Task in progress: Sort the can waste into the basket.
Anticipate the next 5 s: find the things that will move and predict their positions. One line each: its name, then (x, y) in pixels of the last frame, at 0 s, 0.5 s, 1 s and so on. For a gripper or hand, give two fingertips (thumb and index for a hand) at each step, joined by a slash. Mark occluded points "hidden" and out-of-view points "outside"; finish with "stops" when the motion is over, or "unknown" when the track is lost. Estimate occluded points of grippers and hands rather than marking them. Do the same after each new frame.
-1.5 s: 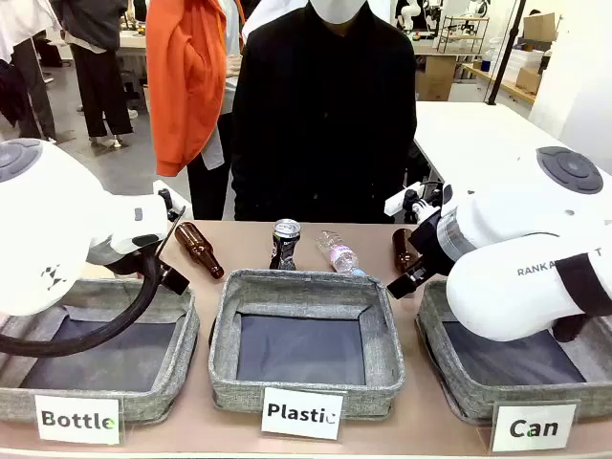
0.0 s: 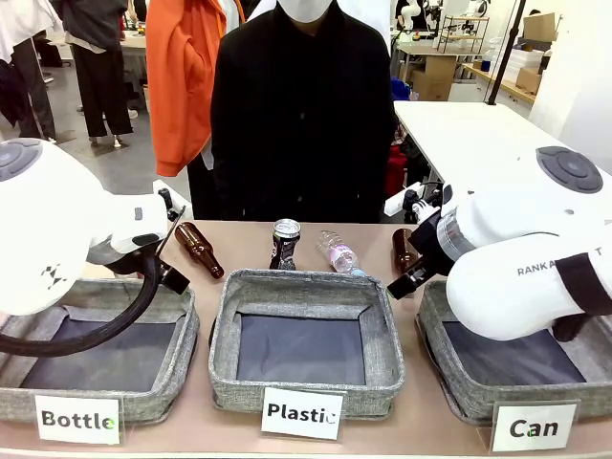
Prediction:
large clear plastic bottle: hidden hidden (471, 248) (471, 248) (471, 248) (471, 248) (471, 248) (471, 248) (469, 245) (440, 225) (379, 268)
hand on the right: outside outside outside outside outside outside (381, 182)/(384, 192) (421, 224)/(452, 226) (433, 231)/(472, 229) (409, 210)/(445, 202) (373, 238)/(398, 235)
robot's left gripper: (184, 290)/(151, 268) (186, 255)/(151, 246) outside outside outside outside stops
robot's right gripper: (423, 270)/(392, 293) (464, 260)/(427, 266) outside outside outside outside (503, 197)/(456, 198) (491, 204)/(447, 209) outside outside outside

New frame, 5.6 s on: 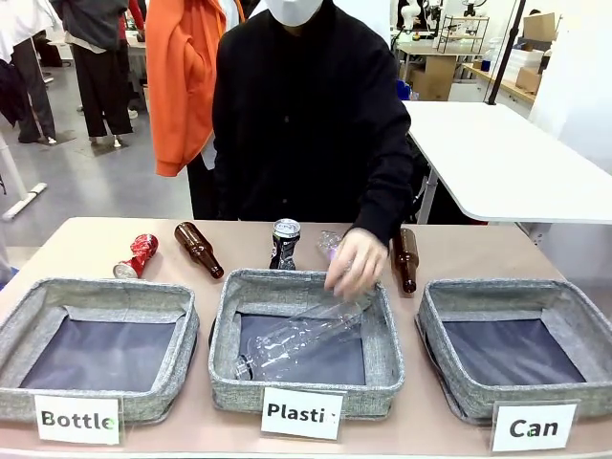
brown glass bottle: (405, 258) (405, 258) (405, 258) (405, 258) (396, 252) (371, 235) (347, 219) (323, 202) (298, 186) (274, 169) (239, 179)
hand on the right: (327, 287)/(338, 293) (339, 201)/(349, 206) outside outside outside outside outside outside outside outside (291, 170)/(288, 178)
robot's right gripper: outside outside (545, 234)/(509, 234) (463, 250)/(435, 260) (456, 249)/(433, 266) (404, 227)/(407, 260) (369, 218)/(380, 252) (498, 218)/(496, 247) (498, 218)/(496, 247) (533, 227)/(526, 252) (521, 239)/(516, 260)

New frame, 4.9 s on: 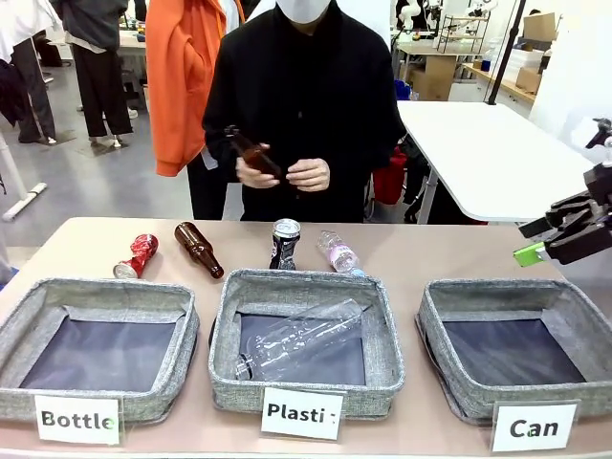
brown glass bottle: (254, 156) (177, 272) (133, 343) (137, 347) stops
small plastic bottle with pink label: (340, 255) (340, 255) (340, 255) (340, 255) (340, 255) (340, 255) (340, 255) (341, 254) (342, 265) (342, 296) (339, 347)
hand on the left: (267, 146)/(260, 172) (194, 253)/(169, 273) (164, 283)/(136, 297) (197, 198)/(187, 207) outside outside outside outside outside outside outside
hand on the right: (290, 169)/(287, 177) (295, 173)/(291, 182) (294, 176)/(290, 187) (286, 178)/(281, 189) (267, 178)/(261, 188) (269, 178)/(263, 187) (305, 210)/(313, 219) (325, 237)/(345, 245) (327, 250)/(344, 257) (334, 274)/(348, 281) (339, 313)/(341, 330)
robot's right gripper: (523, 237)/(518, 259) (513, 233)/(507, 251) (500, 229)/(494, 247) (492, 226)/(487, 244) (449, 223)/(447, 243) (379, 207)/(379, 231) (339, 211)/(337, 235) (414, 196)/(407, 220) (527, 205)/(499, 218) (513, 213)/(485, 224) (471, 212)/(454, 224)

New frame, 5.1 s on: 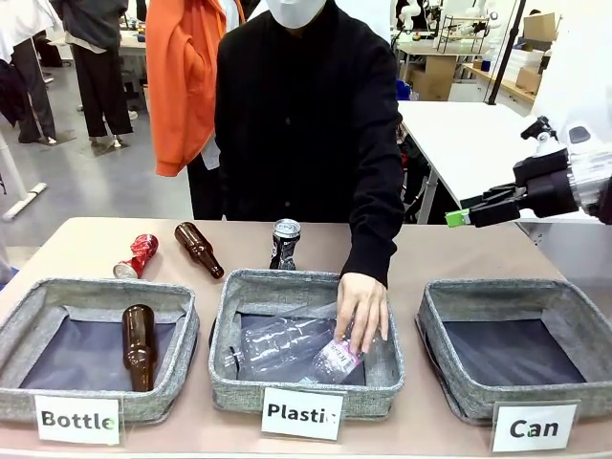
brown glass bottle: (198, 249) (198, 249) (198, 249) (198, 249) (198, 249) (198, 249) (198, 249) (198, 249) (197, 244) (193, 224) (123, 250)
hand on the left: outside outside outside outside outside outside outside (209, 218)/(199, 220) (206, 232)/(194, 236) (199, 210)/(183, 215) (135, 233)/(110, 238)
hand on the right: (340, 322)/(338, 340) (338, 208)/(343, 211) (335, 223)/(343, 227) outside outside outside outside outside outside outside outside
robot's right gripper: (463, 210)/(449, 221) (525, 206)/(510, 214) (510, 209)/(496, 219) (402, 206)/(392, 225) (347, 219)/(344, 242) (320, 238)/(321, 261) (297, 247)/(302, 270) (284, 249)/(288, 270) (275, 251)/(277, 268) (271, 255)/(273, 267) (276, 252)/(276, 254)

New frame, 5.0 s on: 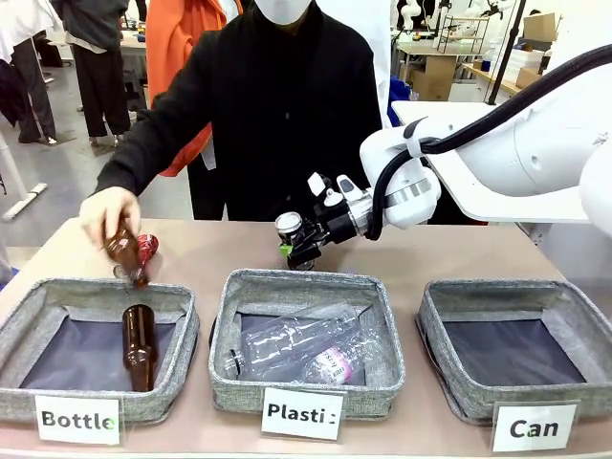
dented black soda can: (295, 242) (352, 203) (461, 220) (496, 245) (513, 272) (530, 298) (524, 307) (530, 373) stops
brown glass bottle: (123, 250) (95, 335) (100, 348) (99, 351) (95, 351) stops
hand on the left: (135, 233)/(110, 238) (115, 307)/(80, 328) (120, 296)/(99, 312) outside outside outside outside outside outside outside outside
robot's right gripper: (276, 252)/(276, 254) (334, 215)/(334, 215) (445, 241)/(445, 241) (511, 302)/(511, 302) (510, 329)/(510, 329) (512, 309)/(526, 337) (511, 304)/(527, 336) (499, 288)/(500, 311) (493, 267)/(478, 255) (505, 254)/(501, 231) (494, 269)/(495, 248)

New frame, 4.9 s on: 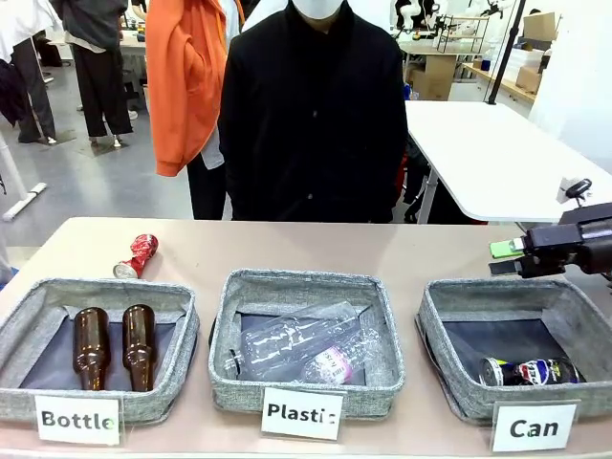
robot's left gripper: outside outside outside outside (133, 211)/(76, 252) (131, 222)/(75, 243) (133, 226)/(79, 245) (146, 210)/(103, 220) (150, 239)/(110, 245) (161, 265)/(123, 270) (151, 266)/(138, 267)
robot's right gripper: (490, 273)/(491, 253) (501, 261)/(502, 240) stops

